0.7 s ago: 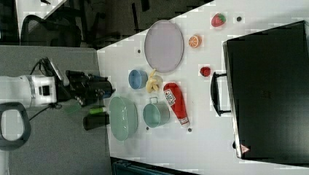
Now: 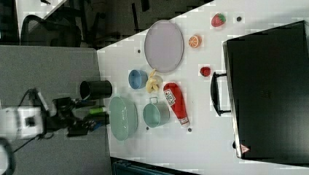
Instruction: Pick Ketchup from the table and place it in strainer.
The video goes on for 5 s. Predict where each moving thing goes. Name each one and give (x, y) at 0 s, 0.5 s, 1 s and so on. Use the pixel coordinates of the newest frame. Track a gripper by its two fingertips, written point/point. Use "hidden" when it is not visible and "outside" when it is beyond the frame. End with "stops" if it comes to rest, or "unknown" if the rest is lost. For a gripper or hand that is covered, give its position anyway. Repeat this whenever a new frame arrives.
red ketchup bottle: (176, 102) (176, 102) (176, 102) (177, 105) (178, 107) (155, 106) (132, 105) (112, 105) (106, 119) (108, 124) (118, 119)
robot gripper: (105, 122)/(97, 102) (145, 110)/(140, 104) (164, 98)/(160, 96) (174, 97)/(170, 95) (183, 100)/(181, 98) (161, 99)/(158, 97) (138, 98)/(135, 96) (117, 99)/(114, 98) (111, 115)/(108, 113) (110, 122)/(108, 121) (116, 121)/(112, 120)

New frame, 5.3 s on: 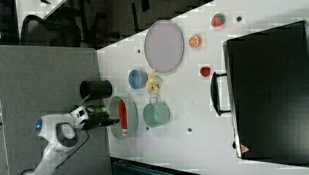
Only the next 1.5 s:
robot gripper: (119, 120)/(114, 120) (120, 122)/(113, 113) (122, 125)/(114, 106) (124, 126)/(115, 102)

